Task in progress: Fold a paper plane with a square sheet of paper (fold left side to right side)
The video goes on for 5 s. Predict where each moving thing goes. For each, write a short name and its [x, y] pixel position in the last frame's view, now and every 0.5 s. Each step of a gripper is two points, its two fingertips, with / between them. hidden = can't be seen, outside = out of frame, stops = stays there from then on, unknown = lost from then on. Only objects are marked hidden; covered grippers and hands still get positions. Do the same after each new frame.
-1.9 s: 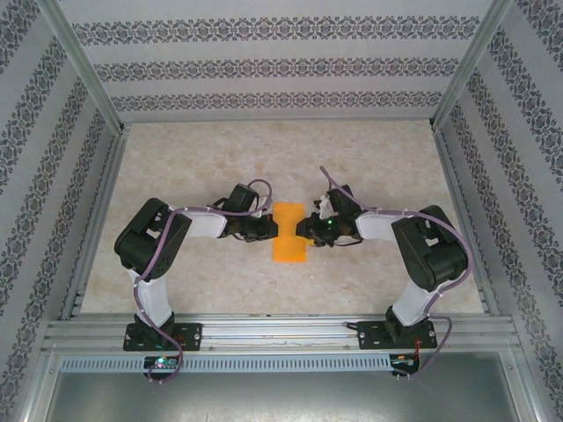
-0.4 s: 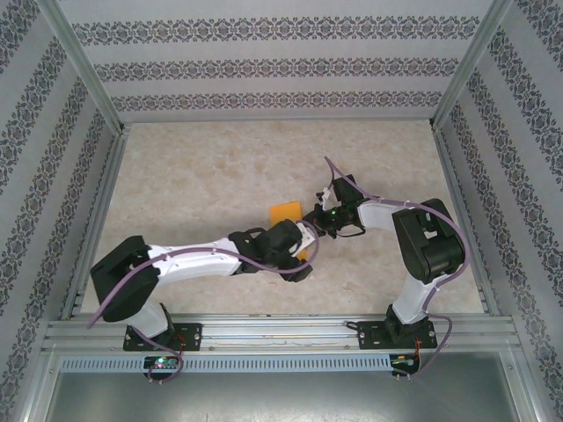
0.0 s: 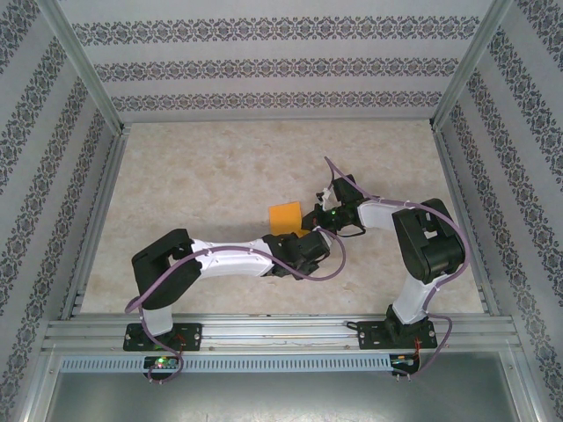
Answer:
robot's left gripper: [297, 244]/[310, 262] [301, 251]/[302, 253] [298, 251]/[298, 251] [291, 250]/[291, 250] [292, 248]/[292, 248] [288, 246]/[288, 246] [284, 242]/[284, 242] [281, 244]/[281, 244] stops
robot's right gripper: [299, 227]/[299, 228] [299, 227]/[300, 228] [311, 206]/[318, 211] [308, 243]/[309, 244] [299, 257]/[300, 257] stops

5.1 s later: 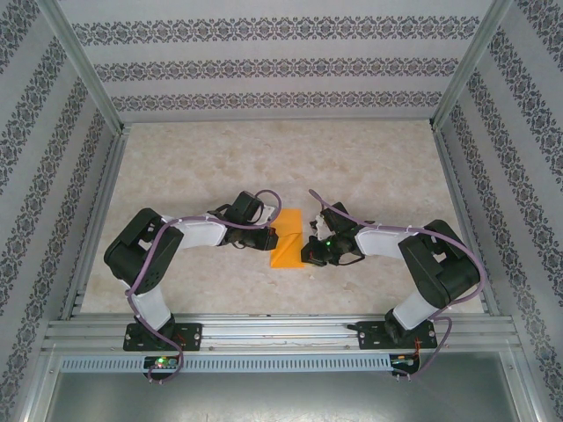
robot's left gripper: [278, 242]/[278, 242] [278, 242]/[278, 242] [278, 242]/[278, 242] [278, 242]/[278, 242] [278, 242]/[278, 242] [278, 242]/[278, 242] [274, 236]/[279, 237] [273, 234]/[275, 235] [282, 256]/[283, 256] [279, 260]/[281, 260] [278, 260]/[280, 260]
robot's right gripper: [300, 259]/[301, 259] [301, 259]/[302, 259] [290, 243]/[291, 243] [281, 242]/[281, 242] [281, 244]/[281, 244] stops

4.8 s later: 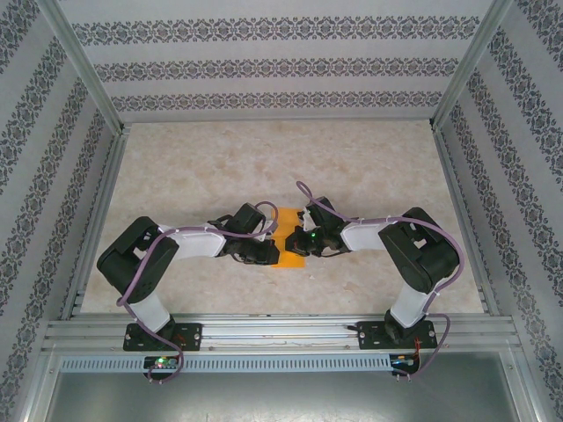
robot's left gripper: [278, 260]/[280, 260] [279, 261]/[280, 261] [279, 261]/[279, 261] [279, 261]/[279, 261] [280, 260]/[280, 260] [282, 259]/[282, 259] [282, 259]/[282, 259] [282, 259]/[282, 259] [282, 258]/[283, 258] [292, 250]/[293, 250] [292, 252]/[292, 252]
robot's right gripper: [283, 248]/[284, 248] [283, 247]/[284, 247] [279, 248]/[279, 249] [281, 250]/[281, 250] [285, 248]/[285, 248] [294, 240]/[295, 240] [306, 232]/[307, 232] [299, 229]/[299, 229] [297, 237]/[297, 238] stops

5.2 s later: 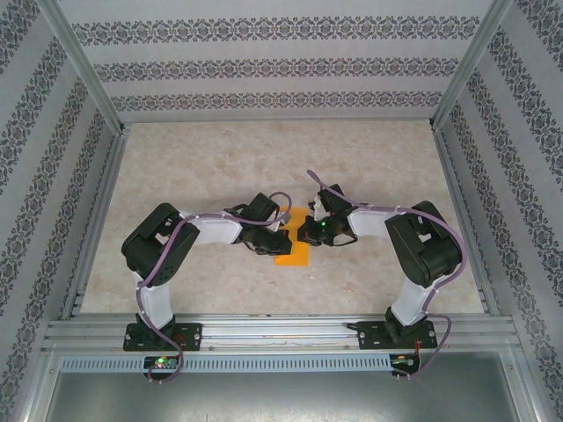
orange paper sheet: [292, 236] [292, 236] [292, 236] [292, 236] [292, 236] [292, 236] [292, 235] [292, 235] [291, 233] [293, 222] [293, 203]
robot's left gripper: [292, 252]/[292, 252] [287, 257]/[287, 257] [283, 261]/[283, 261] [276, 267]/[277, 267] [265, 249]/[274, 247] [279, 235]/[286, 234] [282, 235]/[282, 235] [281, 231]/[281, 231] [279, 230]/[282, 229] [260, 211]/[274, 210] [239, 192]/[254, 189]
robot's right gripper: [296, 238]/[297, 239] [297, 238]/[298, 238] [297, 238]/[298, 238] [297, 238]/[297, 238] [297, 212]/[312, 216] [309, 225]/[327, 230] [306, 225]/[319, 230] [289, 226]/[299, 232] [289, 227]/[291, 228] [293, 217]/[293, 217] [308, 181]/[308, 181]

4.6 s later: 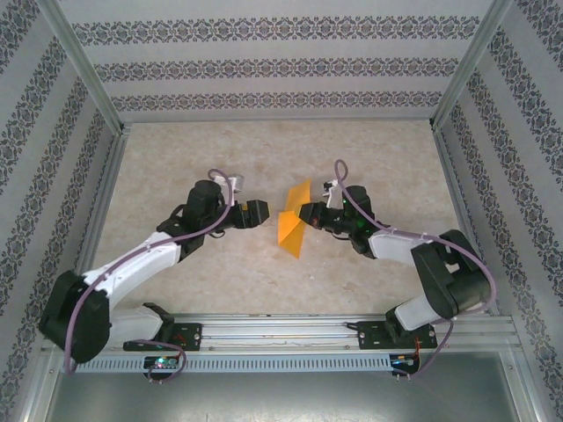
orange paper sheet: [294, 219] [293, 198] [292, 178] [291, 172] [292, 173] [277, 189] [259, 223] [255, 232] [264, 236] [273, 240] [276, 242]
robot's left gripper: [252, 207]/[270, 206] [247, 189]/[257, 187] [274, 192]/[277, 193] [283, 193]/[284, 193] [284, 195]/[284, 195] [269, 206]/[269, 206] [251, 240]/[251, 240] [254, 247]/[254, 247] [275, 254]/[280, 255] [283, 248]/[303, 250] [256, 233]/[270, 229]
robot's right gripper: [296, 209]/[296, 209] [311, 177]/[311, 177] [300, 174]/[300, 173] [295, 174]/[295, 173] [300, 177]/[300, 174] [321, 189]/[330, 187] [344, 209]/[361, 210] [352, 211]/[372, 213] [358, 211]/[378, 214] [354, 217]/[372, 220] [326, 232]/[333, 235]

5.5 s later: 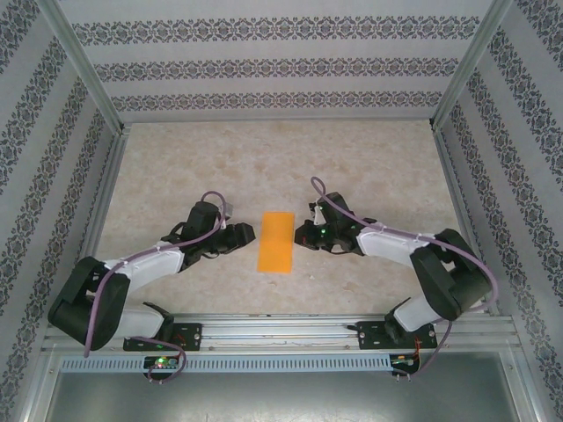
robot's left gripper: [246, 238]/[256, 233] [249, 243]/[258, 239] [254, 244]/[261, 240] [257, 242]/[264, 238] [258, 247]/[265, 244] [260, 247]/[265, 245] [265, 248]/[270, 245] [268, 245]/[268, 244] stops
robot's right gripper: [293, 237]/[294, 237] [286, 238]/[287, 238] [285, 241]/[286, 241] [286, 242]/[286, 242] [286, 241]/[287, 241] [287, 241]/[287, 241] [287, 241]/[287, 241] [287, 233]/[294, 234] [285, 255]/[300, 245] [278, 285]/[292, 264] [267, 270]/[273, 259]

